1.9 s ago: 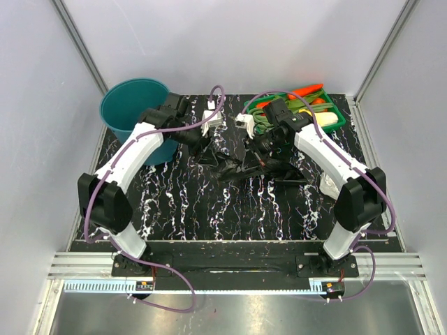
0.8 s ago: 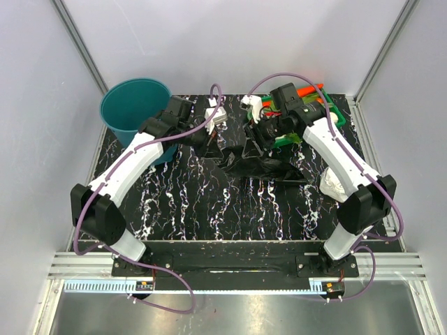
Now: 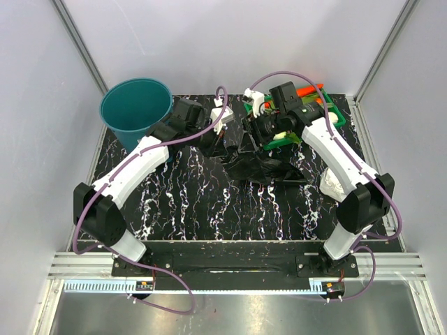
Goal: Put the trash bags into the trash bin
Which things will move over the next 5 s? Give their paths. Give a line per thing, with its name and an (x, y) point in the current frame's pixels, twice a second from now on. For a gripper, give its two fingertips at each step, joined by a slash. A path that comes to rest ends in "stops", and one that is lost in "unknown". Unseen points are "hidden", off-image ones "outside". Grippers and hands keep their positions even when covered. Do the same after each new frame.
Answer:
robot's left gripper: (228, 154)/(228, 154) (229, 157)/(229, 157) (230, 157)/(230, 157) (224, 156)/(224, 156) (224, 154)/(224, 154) (226, 144)/(226, 144) (226, 147)/(226, 147) (228, 148)/(228, 148) (229, 149)/(229, 149) stops
robot's right gripper: (239, 150)/(247, 145) (244, 150)/(244, 150) (248, 148)/(248, 148) (263, 147)/(263, 147) (248, 156)/(254, 151) (234, 152)/(241, 150) (232, 145)/(240, 145) (235, 143)/(242, 143) stops

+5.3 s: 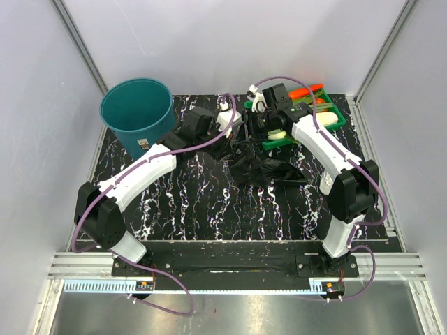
black trash bag: (261, 167) (262, 167) (260, 167) (256, 184) (256, 185) (256, 185) (256, 186) (257, 178) (257, 177) (260, 176) (259, 174)
robot's left gripper: (233, 152)/(233, 152) (235, 151)/(235, 151) (233, 152)/(234, 154) (232, 155)/(232, 155) (200, 156)/(203, 159) (197, 158)/(201, 164) (196, 160)/(201, 166) (208, 166)/(209, 174) (219, 162)/(215, 174) (218, 176)/(216, 180) (216, 183)/(216, 183)
robot's right gripper: (235, 143)/(241, 143) (238, 144)/(238, 144) (248, 139)/(248, 139) (249, 138)/(252, 138) (242, 182)/(249, 178) (235, 196)/(243, 190) (235, 200)/(235, 200) (237, 181)/(237, 181) (238, 181)/(238, 181) (239, 178)/(239, 178) (239, 168)/(240, 166)

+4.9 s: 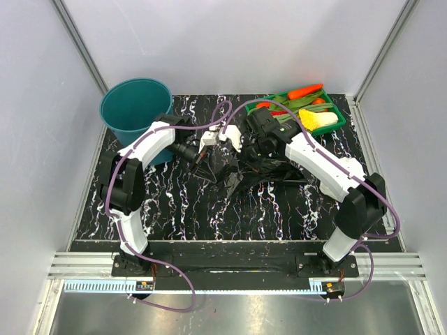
black trash bag: (261, 174) (255, 170) (255, 167) (256, 165) (256, 164) (256, 164) (257, 165) (257, 166) (258, 165) (260, 165) (261, 164)
robot's left gripper: (217, 181)/(217, 181) (215, 167)/(215, 167) (214, 150)/(214, 150) (215, 151)/(215, 151) (218, 152)/(218, 152) (219, 153)/(219, 153) (219, 153)/(219, 153) (219, 152)/(219, 152) (220, 152)/(220, 152) (224, 153)/(224, 153) (224, 155)/(224, 155)
robot's right gripper: (239, 171)/(239, 171) (231, 157)/(234, 151) (219, 157)/(226, 154) (224, 140)/(233, 139) (220, 142)/(228, 141) (221, 144)/(222, 144) (224, 145)/(224, 145) (225, 146)/(230, 145) (221, 145)/(230, 144) (220, 146)/(226, 146) (218, 144)/(225, 144)

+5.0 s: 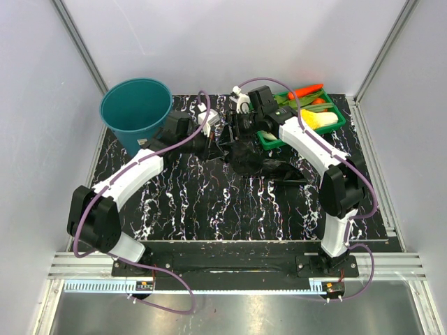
black trash bag: (261, 164) (261, 164) (261, 166) (263, 164) (264, 164) (265, 164) (265, 164) (261, 173) (261, 172) (259, 174) (257, 176)
robot's left gripper: (224, 155)/(224, 155) (226, 159)/(226, 159) (225, 158)/(225, 158) (218, 154)/(222, 159) (219, 150)/(225, 159) (230, 158)/(230, 158) (229, 157)/(229, 157) (223, 173)/(223, 173) (226, 166)/(226, 166) (224, 164)/(224, 164) (220, 167)/(220, 167)
robot's right gripper: (218, 144)/(225, 144) (217, 146)/(224, 145) (224, 148)/(224, 148) (234, 139)/(234, 139) (234, 143)/(234, 143) (234, 143)/(234, 143) (240, 139)/(240, 139) (260, 125)/(260, 125) (246, 140)/(252, 137) (239, 159)/(242, 154) (235, 162)/(238, 157)

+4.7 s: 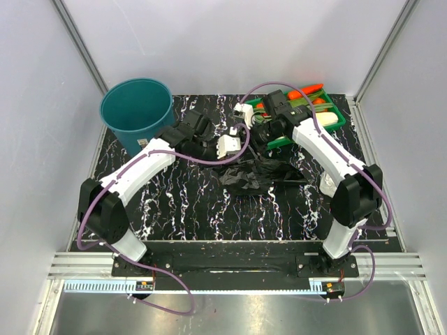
robot's right gripper: (238, 161)/(242, 156) (231, 164)/(235, 159) (228, 166)/(232, 161) (228, 166)/(231, 162) (228, 167)/(231, 162) (228, 166)/(231, 162) (229, 168)/(233, 163) (230, 168)/(234, 164) (230, 167)/(234, 162) (230, 166)/(230, 165) (230, 164)/(230, 164)

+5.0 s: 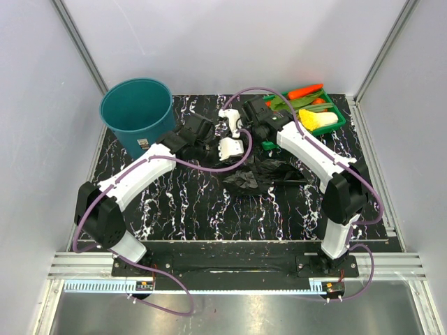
robot's left gripper: (220, 161)/(220, 164) (219, 155)/(221, 165) (228, 152)/(228, 164) (229, 152)/(229, 163) (229, 156)/(229, 163) (230, 155)/(230, 158) (227, 156)/(227, 156) (214, 164)/(214, 164) (217, 159)/(217, 159) stops
robot's right gripper: (231, 162)/(231, 162) (234, 157)/(234, 157) (232, 150)/(232, 150) (232, 152)/(232, 152) (233, 151)/(233, 151) (232, 152)/(232, 152) (242, 145)/(242, 145) (256, 137)/(256, 137) (232, 138)/(238, 134) (221, 154)/(228, 149) (221, 157)/(226, 153)

